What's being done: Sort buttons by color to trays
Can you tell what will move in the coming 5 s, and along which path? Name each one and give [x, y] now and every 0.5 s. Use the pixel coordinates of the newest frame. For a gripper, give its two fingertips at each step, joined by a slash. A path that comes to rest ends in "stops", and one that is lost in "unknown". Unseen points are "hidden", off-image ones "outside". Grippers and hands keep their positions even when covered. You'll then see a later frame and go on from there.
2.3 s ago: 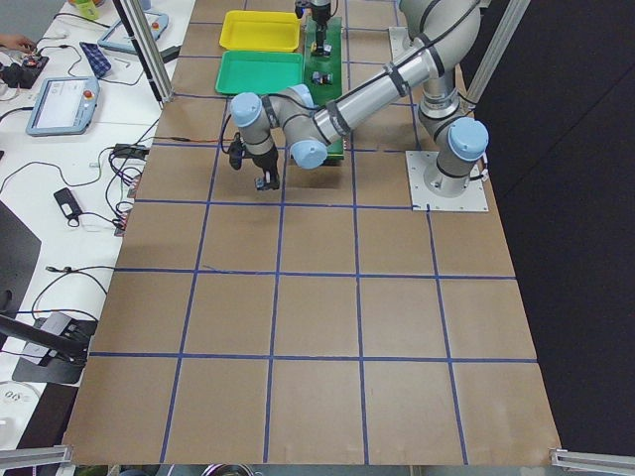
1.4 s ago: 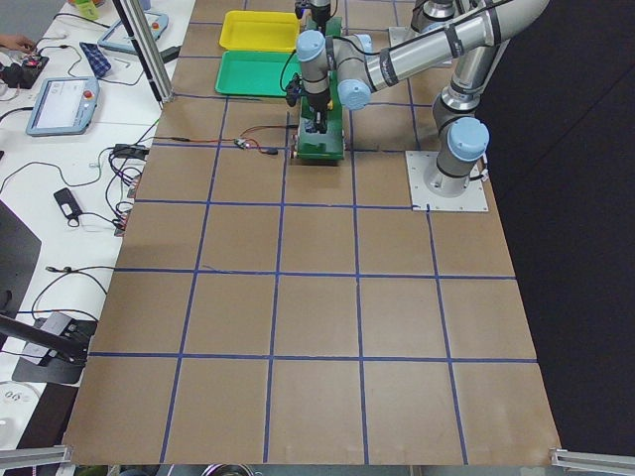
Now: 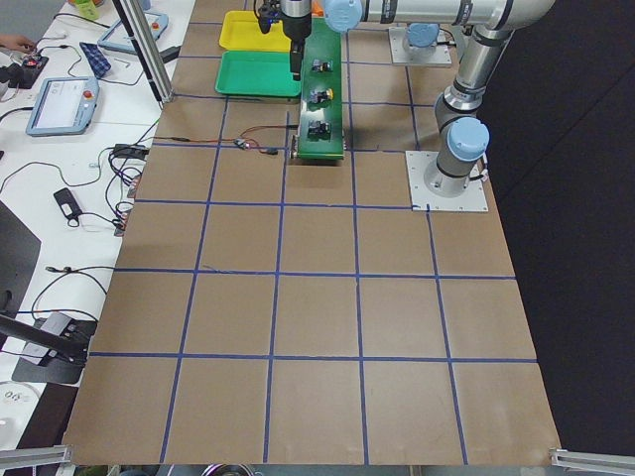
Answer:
green push button: [319, 129] [319, 125] [319, 122] [319, 118] [319, 115] [319, 111] [319, 107] [319, 104] [319, 101] [319, 98] [319, 94]
green push button: [321, 65] [321, 63] [321, 61] [321, 58] [321, 56] [321, 53] [321, 51] [309, 47] [291, 44] [275, 48] [274, 54]
yellow push button: [321, 95] [321, 92] [321, 89] [321, 87] [321, 84] [321, 81] [321, 78] [321, 76] [321, 73] [321, 70] [321, 67]
robot's left gripper: [296, 79]/[299, 59] [304, 88]/[306, 68] stops
robot's right gripper: [273, 23]/[273, 18] [276, 24]/[277, 13] [298, 23]/[299, 12] [318, 38]/[320, 26] [321, 46]/[323, 33] [319, 50]/[321, 37] [319, 55]/[320, 43] [318, 54]/[319, 48] [291, 48]/[292, 42] [269, 56]/[271, 50] [272, 53]/[275, 40]

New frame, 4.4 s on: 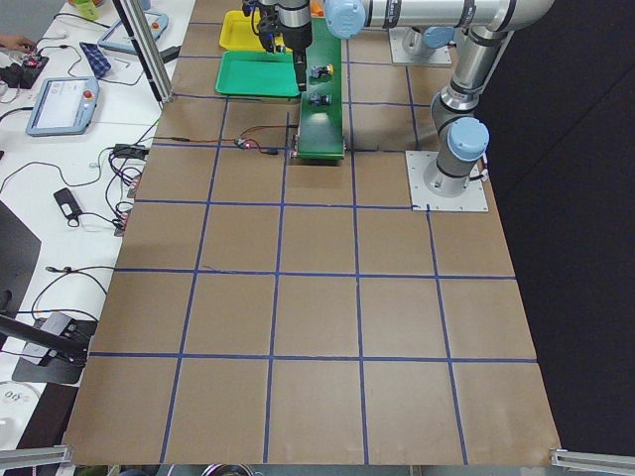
green push button: [319, 98] [319, 95] [319, 92] [319, 88] [319, 86] [319, 83] [319, 80] [320, 77] [320, 74] [320, 70] [320, 68]
green push button: [275, 47] [274, 52] [273, 58] [272, 64] stops
yellow push button: [321, 70] [321, 67] [321, 65] [321, 62] [321, 59] [321, 56] [321, 53] [321, 50] [321, 47] stops
robot's right gripper: [270, 54]/[272, 49] [271, 55]/[274, 43] [288, 41]/[289, 28] [313, 34]/[313, 22] [320, 38]/[321, 25] [321, 39]/[322, 27] [323, 44]/[324, 31] [324, 47]/[325, 35] [324, 49]/[325, 37] [321, 53]/[321, 43] [316, 49]/[316, 45]

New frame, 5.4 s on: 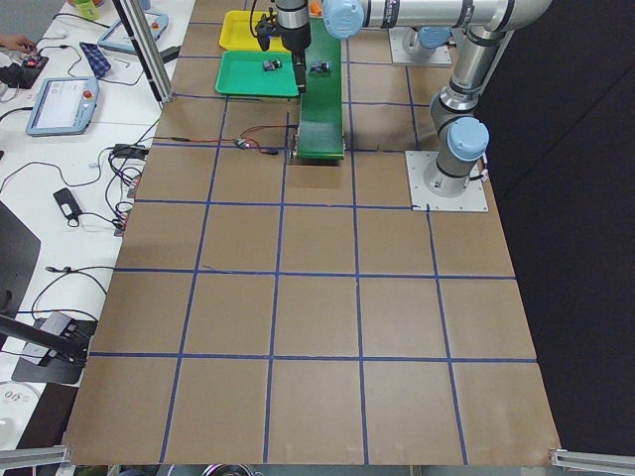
green push button: [320, 66] [320, 65] [320, 62] [320, 59] [320, 57] [320, 54] [320, 52] [320, 50] [319, 47] [316, 44] [313, 42]
robot's left gripper: [303, 93]/[301, 72] [308, 87]/[307, 67] [305, 86]/[305, 66] [303, 86]/[303, 65] [304, 81]/[302, 60] stops
robot's right gripper: [296, 38]/[297, 33] [272, 30]/[272, 26] [273, 32]/[274, 21] [294, 28]/[295, 15] [314, 40]/[314, 27] [316, 42]/[316, 28] [317, 47]/[318, 33] [317, 47]/[318, 34] [318, 49]/[319, 36] [318, 50]/[318, 40] [313, 46]/[313, 40]

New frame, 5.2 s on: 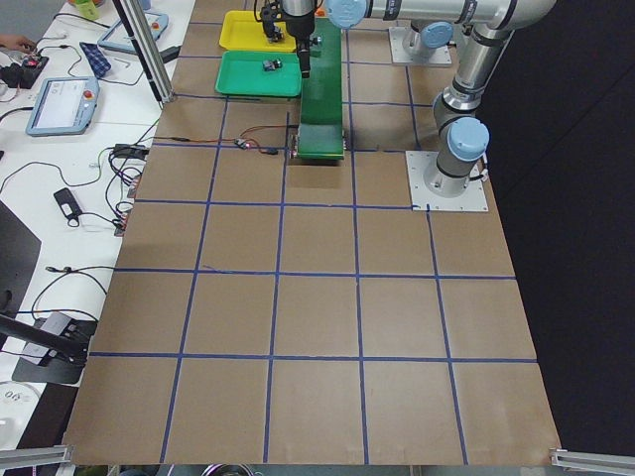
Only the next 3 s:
green push button: [312, 41] [293, 58] [276, 74] stops
robot's right gripper: [302, 46]/[303, 40] [277, 64]/[277, 58] [274, 64]/[275, 53] [289, 26]/[290, 14] outside outside outside

